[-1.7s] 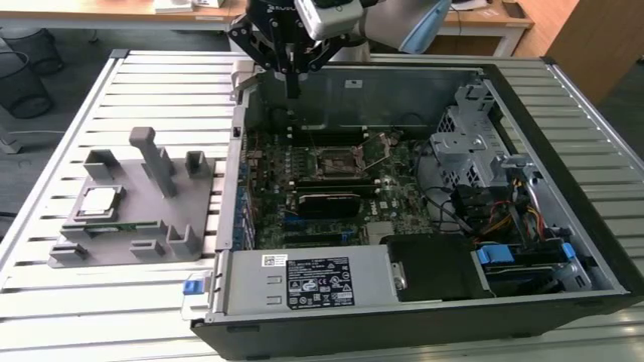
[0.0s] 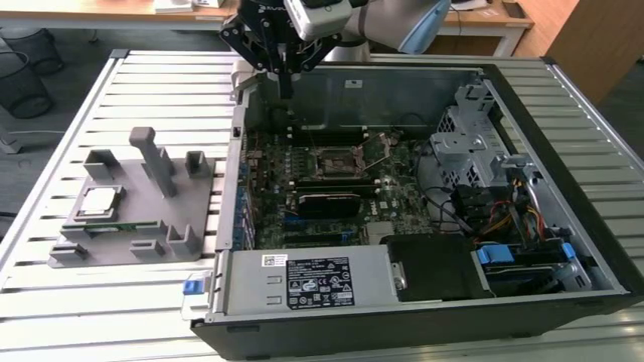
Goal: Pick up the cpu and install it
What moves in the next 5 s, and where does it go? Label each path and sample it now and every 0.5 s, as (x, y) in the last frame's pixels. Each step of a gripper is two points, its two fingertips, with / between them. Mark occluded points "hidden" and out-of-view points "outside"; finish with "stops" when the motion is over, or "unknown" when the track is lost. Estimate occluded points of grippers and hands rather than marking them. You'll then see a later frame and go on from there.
gripper: (289, 100)/(288, 100) (287, 100)/(287, 100) (285, 100)/(285, 100) (282, 100)/(282, 100) (278, 100)/(278, 100) (275, 100)/(274, 100) (271, 100)/(270, 100) (267, 100)/(267, 100) (265, 100)/(264, 100) stops

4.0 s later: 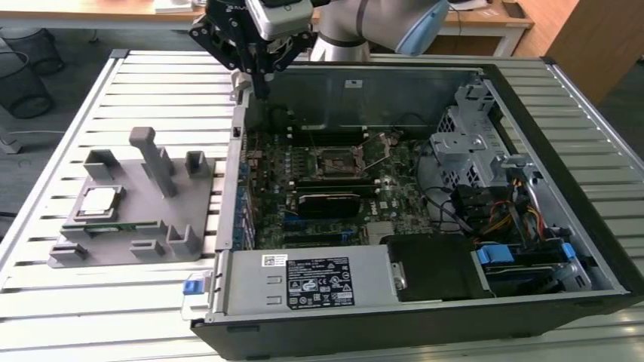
gripper: (265, 100)/(264, 100) (262, 100)/(262, 100) (260, 100)/(259, 100) (258, 100)/(257, 100) (255, 100)/(255, 100) (253, 100)/(252, 100) (250, 100)/(250, 100) (248, 100)/(247, 100) (245, 100)/(244, 100) (242, 100)/(241, 100) (239, 100)/(238, 100)

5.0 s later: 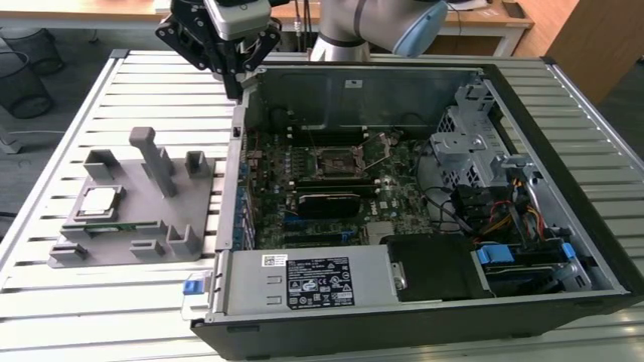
gripper: (239, 100)/(238, 100) (235, 100)/(235, 100) (232, 100)/(232, 100) (229, 103)/(229, 103) (227, 103)/(226, 103) (224, 102)/(224, 102) (219, 103)/(219, 103) (213, 103)/(212, 103) (208, 103)/(207, 103) (202, 104)/(202, 103) (197, 104)/(197, 104)

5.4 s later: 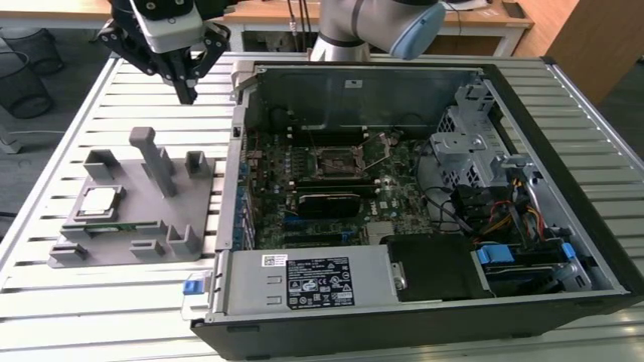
gripper: (193, 105)/(193, 105) (187, 106)/(187, 106) (178, 106)/(177, 106) (173, 107)/(172, 107) (168, 108)/(168, 108) (158, 108)/(157, 108) (151, 108)/(150, 108) (141, 109)/(141, 109) (131, 110)/(131, 110) (122, 110)/(122, 110) (116, 110)/(116, 110)

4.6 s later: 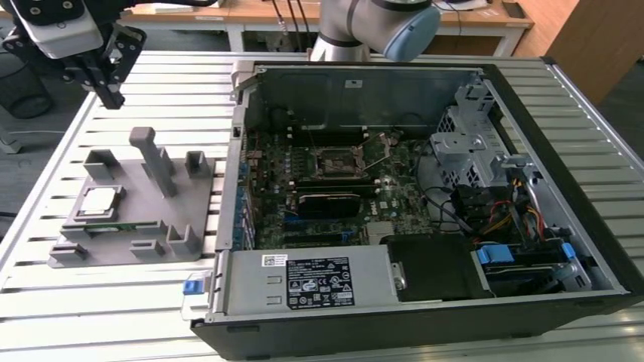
gripper: (121, 110)/(121, 110) (115, 110)/(114, 110) (108, 111)/(108, 111) (102, 111)/(102, 111) (96, 111)/(96, 111) (92, 113)/(91, 113) (88, 114)/(88, 114) (86, 115)/(85, 115) (84, 116)/(84, 116) (83, 118)/(82, 118) (81, 120)/(80, 120)

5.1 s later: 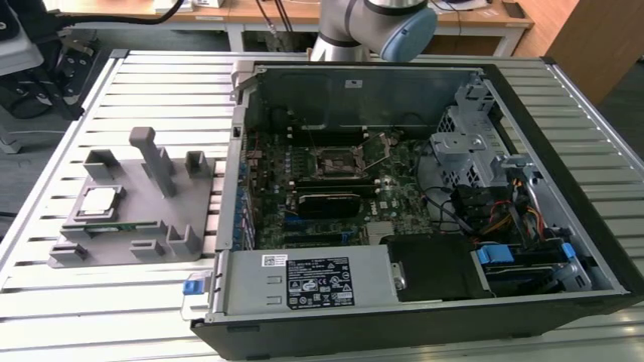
gripper: (80, 121)/(80, 121) (78, 124)/(78, 124) (76, 125)/(75, 125) (74, 127)/(74, 127) (72, 131)/(71, 131) (70, 134)/(69, 134) (68, 138)/(68, 138) (68, 142)/(67, 142) (67, 145)/(66, 145) (67, 148)/(66, 148) (68, 151)/(67, 151)

